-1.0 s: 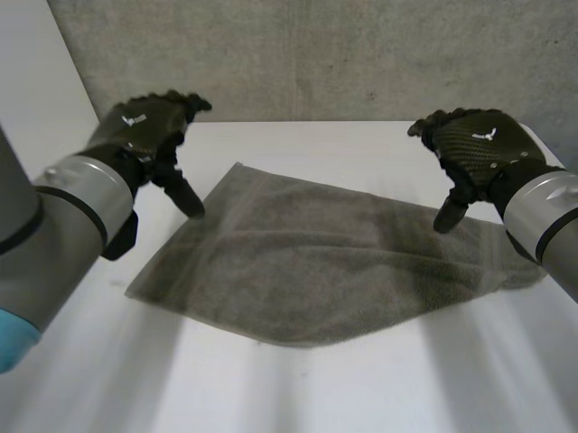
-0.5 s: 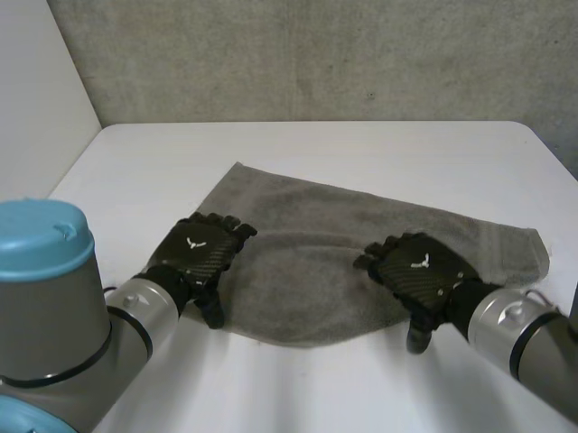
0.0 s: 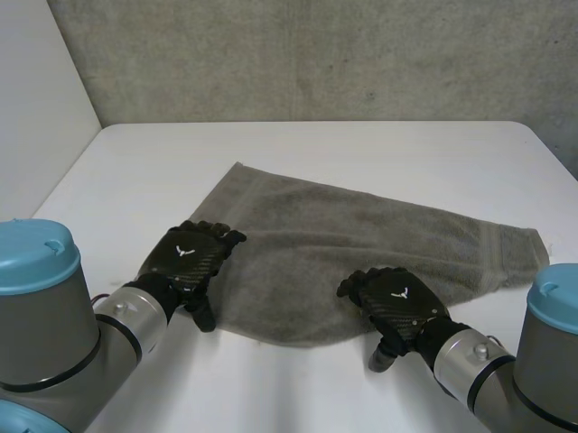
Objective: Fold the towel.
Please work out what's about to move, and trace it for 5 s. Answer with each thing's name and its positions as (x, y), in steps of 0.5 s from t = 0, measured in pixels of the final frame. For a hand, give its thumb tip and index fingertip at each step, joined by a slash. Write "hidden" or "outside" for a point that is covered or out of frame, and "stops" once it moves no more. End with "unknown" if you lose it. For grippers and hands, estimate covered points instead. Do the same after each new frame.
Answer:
gray towel: (318, 257) (319, 253) (320, 249) (322, 245) (320, 262) (319, 265) (315, 262) (314, 256) (318, 262) (307, 144) (308, 185)
left hand: (208, 327)/(243, 238) (217, 327)/(247, 245) (226, 326)/(251, 253) (235, 325)/(256, 260) (199, 278)/(207, 254) (191, 265)/(199, 247) (191, 237)/(202, 220) (191, 231)/(200, 213) (201, 270)/(213, 252) (199, 164)/(213, 138) (209, 185)/(222, 162)
right hand: (376, 366)/(340, 293) (370, 340)/(343, 285) (364, 315)/(346, 278) (359, 289)/(350, 270) (371, 280)/(359, 265) (371, 335)/(348, 285) (363, 316)/(342, 287) (368, 275)/(355, 258) (419, 262)/(402, 245) (422, 140)/(406, 122) (414, 166)/(398, 145)

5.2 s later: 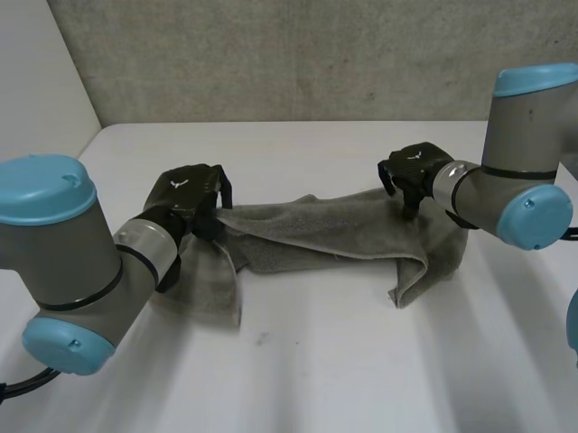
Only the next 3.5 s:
gray towel: (312, 244) (312, 244) (312, 242) (316, 222) (320, 197) (304, 115) (278, 210) (271, 241)
left hand: (216, 227)/(228, 208) (218, 241)/(227, 221) (216, 246)/(225, 227) (213, 220)/(221, 199) (209, 185)/(216, 163) (177, 135)/(186, 114) (179, 274)/(194, 229) (167, 327)/(186, 252)
right hand: (408, 215)/(391, 193) (405, 254)/(386, 193) (416, 248)/(411, 221) (428, 197)/(421, 175) (440, 136)/(426, 111) (446, 108)/(432, 83) (432, 252)/(415, 229) (435, 286)/(421, 265)

